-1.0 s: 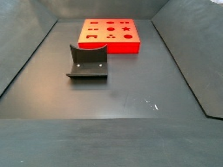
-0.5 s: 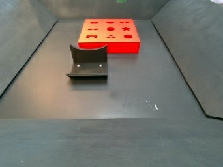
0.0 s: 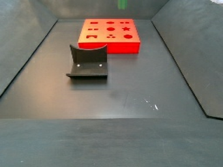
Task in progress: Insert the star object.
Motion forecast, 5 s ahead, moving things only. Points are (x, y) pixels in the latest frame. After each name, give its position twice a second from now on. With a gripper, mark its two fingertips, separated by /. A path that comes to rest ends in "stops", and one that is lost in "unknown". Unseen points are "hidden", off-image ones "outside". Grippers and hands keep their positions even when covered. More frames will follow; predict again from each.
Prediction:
green star peg: (122, 4) (124, 8) (124, 9) (126, 10) (128, 11) (126, 13) (127, 13) (125, 13) (127, 13) (127, 13) (127, 16)

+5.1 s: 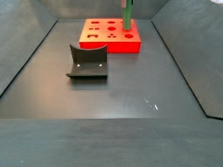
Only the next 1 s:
robot gripper: (124, 7)/(132, 4) (124, 11)/(133, 8) (127, 13)/(135, 9)

